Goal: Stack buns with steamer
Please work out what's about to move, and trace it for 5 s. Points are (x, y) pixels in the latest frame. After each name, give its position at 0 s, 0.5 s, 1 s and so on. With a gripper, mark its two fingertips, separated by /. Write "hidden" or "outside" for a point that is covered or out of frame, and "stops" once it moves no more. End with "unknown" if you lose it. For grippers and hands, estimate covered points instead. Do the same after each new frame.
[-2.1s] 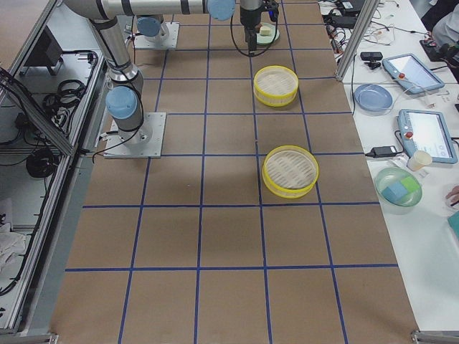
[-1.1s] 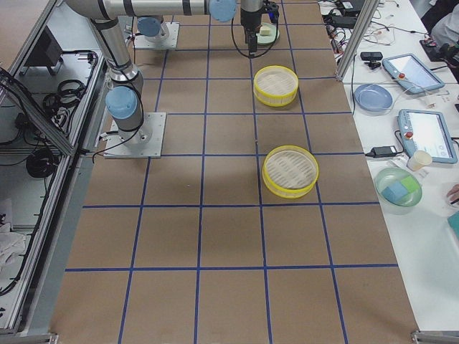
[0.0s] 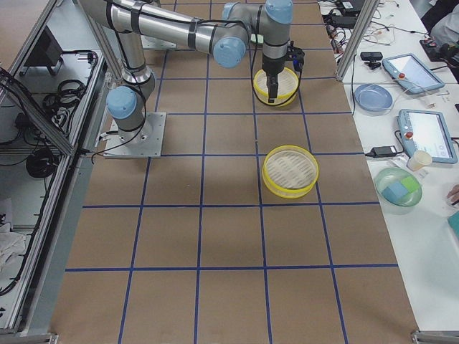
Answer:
white bun: hidden (265, 31) (265, 31) (265, 31) (265, 31) (265, 31) (265, 31) (266, 29) (273, 24) (278, 31) (283, 49)
robot's left gripper: outside outside outside outside/(257, 1) (263, 3)/(262, 11) (268, 17)/(267, 25) (273, 26)/(273, 33) (275, 30)/(275, 34) (280, 24)/(280, 25) (290, 21)/(290, 21) (300, 35)/(300, 35)
robot's right gripper: (270, 87)/(271, 104) (279, 105)/(280, 122) (285, 124)/(285, 141) (291, 143)/(293, 161) (291, 162)/(296, 181) (287, 176)/(293, 196) (292, 185)/(297, 203) (293, 191)/(296, 201) (294, 194)/(295, 197) (296, 193)/(296, 195) (298, 186)/(299, 188)

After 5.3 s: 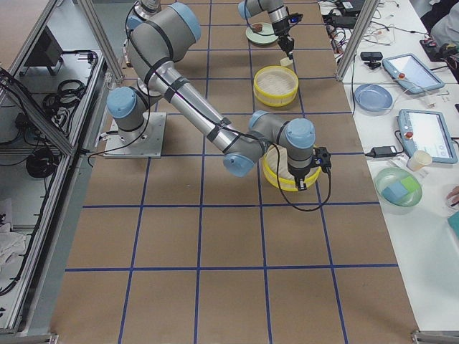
yellow steamer tray: (291, 165) (291, 148) (292, 130) (290, 104) (287, 77) (281, 74) stops
brown bun: (257, 28) (257, 28) (257, 28) hidden hidden hidden hidden hidden hidden hidden (266, 17)
robot's left gripper: (297, 54)/(298, 54) (291, 67)/(294, 67) (291, 51)/(300, 50) (287, 20)/(295, 21) (272, 0)/(276, 7) (265, 13)/(267, 21) (263, 25)/(265, 33) (263, 31)/(264, 34) (266, 28)/(266, 29) (270, 21)/(271, 22) (271, 20)/(272, 21)
robot's right gripper: (299, 184)/(299, 186) (300, 175)/(301, 177) (297, 152)/(297, 153) (294, 120)/(294, 121) (286, 93)/(286, 94) (276, 83)/(276, 84) (275, 85)/(275, 86) (278, 87)/(278, 88) stops

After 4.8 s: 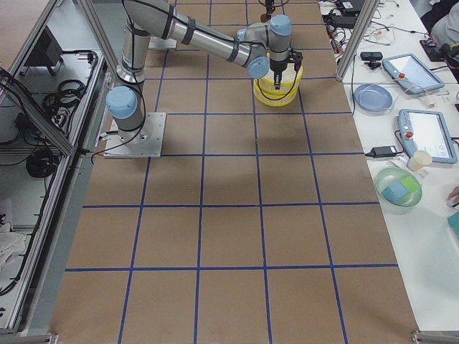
brown bun: (265, 17) (267, 17) (267, 16) (267, 14) (268, 12) (274, 15) (282, 20) (283, 38) (284, 54) (285, 63) (287, 72)
robot's left gripper: (271, 20)/(271, 20) (272, 20)/(272, 20) (273, 18)/(273, 19) (272, 17)/(272, 18) (273, 13)/(273, 13) (276, 9)/(277, 9) (286, 14)/(287, 14) (293, 29)/(295, 29) (290, 50)/(291, 49) (284, 52)/(295, 47) (283, 37)/(294, 32)
robot's right gripper: (277, 88)/(277, 89) (277, 89)/(277, 90) (277, 90)/(277, 91) (277, 88)/(276, 93) (278, 79)/(277, 92) (267, 59)/(266, 73) (243, 36)/(240, 51) (242, 32)/(239, 46) (249, 33)/(247, 47) (251, 36)/(249, 50) (250, 37)/(249, 51)

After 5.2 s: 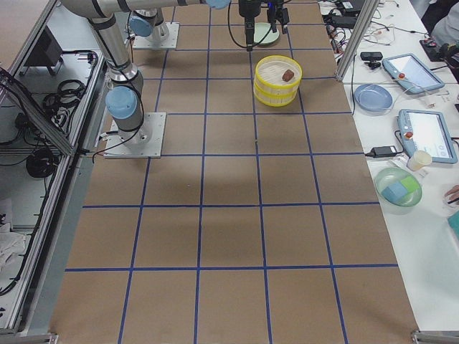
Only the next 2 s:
robot's left gripper: (279, 29)/(288, 28) outside/(269, 6) outside stops

